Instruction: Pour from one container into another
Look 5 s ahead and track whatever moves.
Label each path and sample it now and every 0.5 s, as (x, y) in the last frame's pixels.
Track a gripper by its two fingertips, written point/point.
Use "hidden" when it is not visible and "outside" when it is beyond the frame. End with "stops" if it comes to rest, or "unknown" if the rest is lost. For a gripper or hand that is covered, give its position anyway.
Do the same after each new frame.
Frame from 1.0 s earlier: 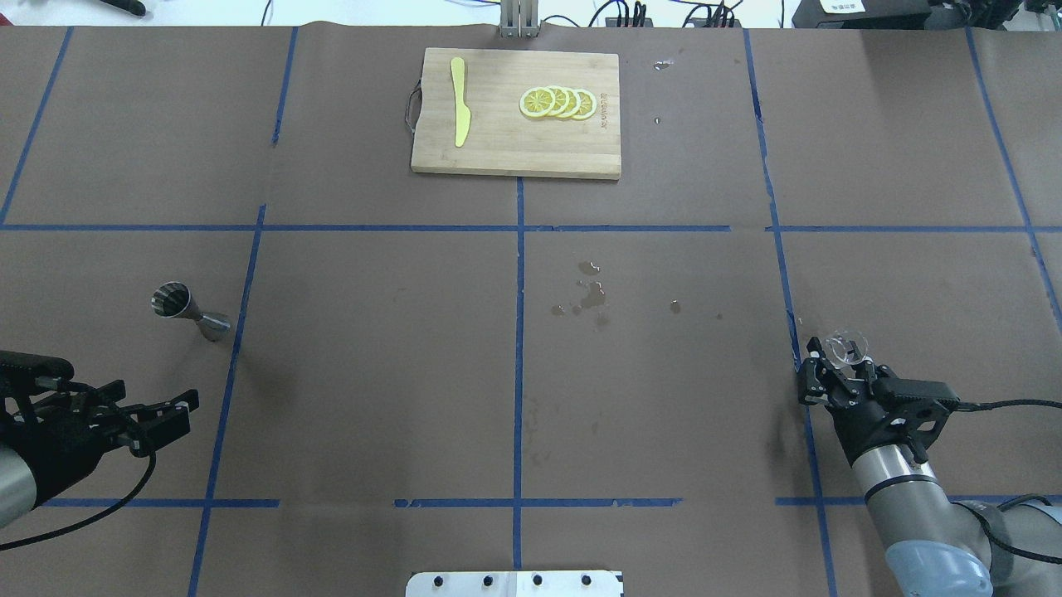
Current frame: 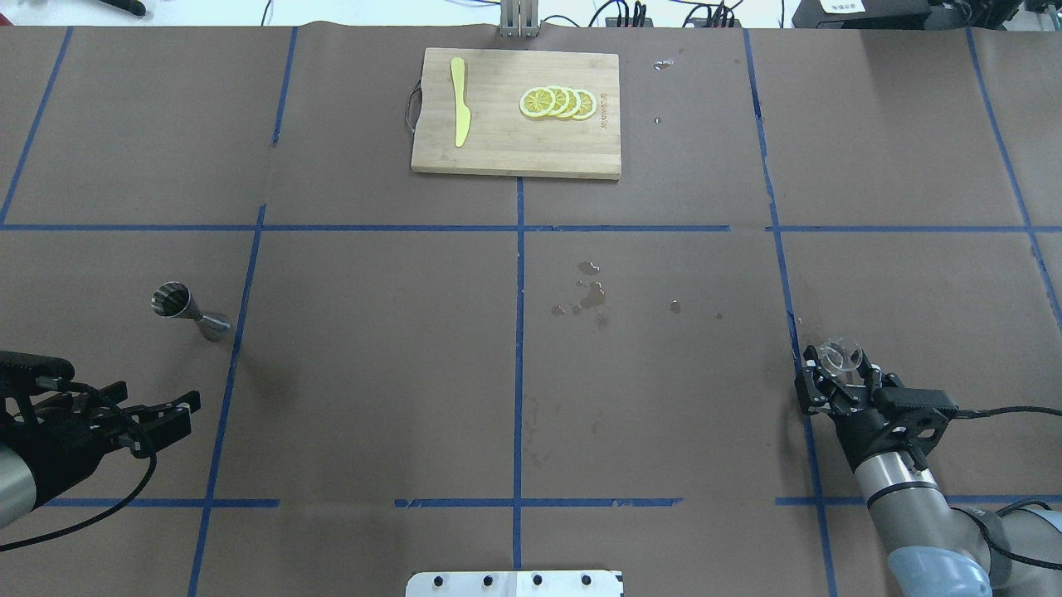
robot's left gripper: (129, 387)/(197, 397) (131, 388)/(199, 398) (140, 406)/(207, 420) (136, 404)/(207, 422) (129, 339)/(200, 366) (152, 261)/(220, 291) (119, 156)/(183, 189) outside/(27, 126) outside outside outside
robot's right gripper: (808, 346)/(850, 349) (800, 346)/(857, 351) (797, 358)/(858, 361) (814, 398)/(877, 396) (830, 450)/(894, 444) (855, 413)/(926, 410) (923, 333)/(993, 326) outside outside outside outside

